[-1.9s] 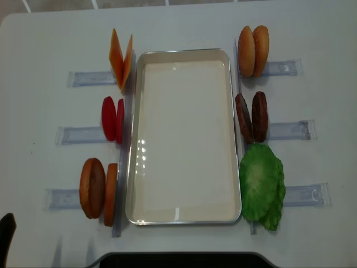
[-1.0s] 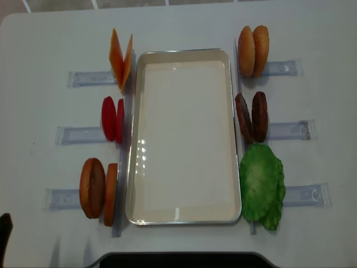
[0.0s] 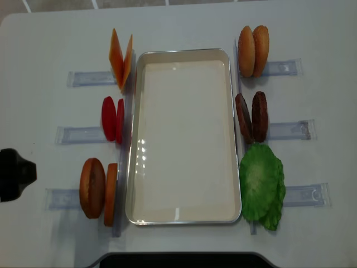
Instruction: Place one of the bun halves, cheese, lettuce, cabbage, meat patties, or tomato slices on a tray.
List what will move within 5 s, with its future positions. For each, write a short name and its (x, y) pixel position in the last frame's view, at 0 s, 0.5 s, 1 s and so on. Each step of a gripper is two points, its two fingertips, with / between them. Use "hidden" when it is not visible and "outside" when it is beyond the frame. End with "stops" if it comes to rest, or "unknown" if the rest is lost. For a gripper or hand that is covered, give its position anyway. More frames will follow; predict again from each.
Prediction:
toy bun half: (111, 194) (111, 194) (111, 194) (111, 194) (111, 194) (111, 194) (111, 194) (111, 194) (110, 193) (123, 164) (137, 143)
robot's left gripper: outside/(27, 174) (9, 186)/(44, 180) (48, 167)/(81, 161) (106, 166)/(140, 161) (101, 183)/(134, 179) (97, 181)/(129, 179) (99, 180)/(130, 178) (100, 194)/(126, 193) (108, 194)/(116, 194) (123, 159)/(131, 159) (138, 144)/(146, 143)

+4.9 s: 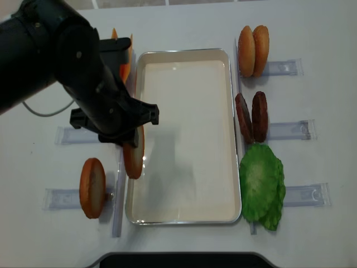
toy bun half: (134, 150) (146, 125) (165, 127) (184, 129) (189, 128) (190, 128) (190, 131) (186, 136) (182, 140) (178, 144) (178, 144)
robot's left gripper: (133, 147)/(142, 146) (149, 124)/(157, 123) (194, 116)/(201, 115) (200, 126)/(207, 125) (201, 130)/(208, 128) (202, 125)/(208, 124) (203, 129)/(210, 128) (193, 137)/(214, 133) (164, 136)/(200, 131) (139, 103)/(181, 98) (90, 95)/(128, 92)

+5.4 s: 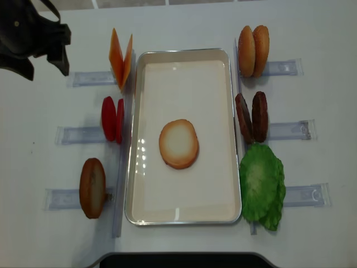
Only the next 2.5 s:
robot's left gripper: (21, 85)/(58, 80) (9, 81)/(46, 80) outside/(28, 158) outside/(33, 216) outside/(24, 212) outside/(18, 214)

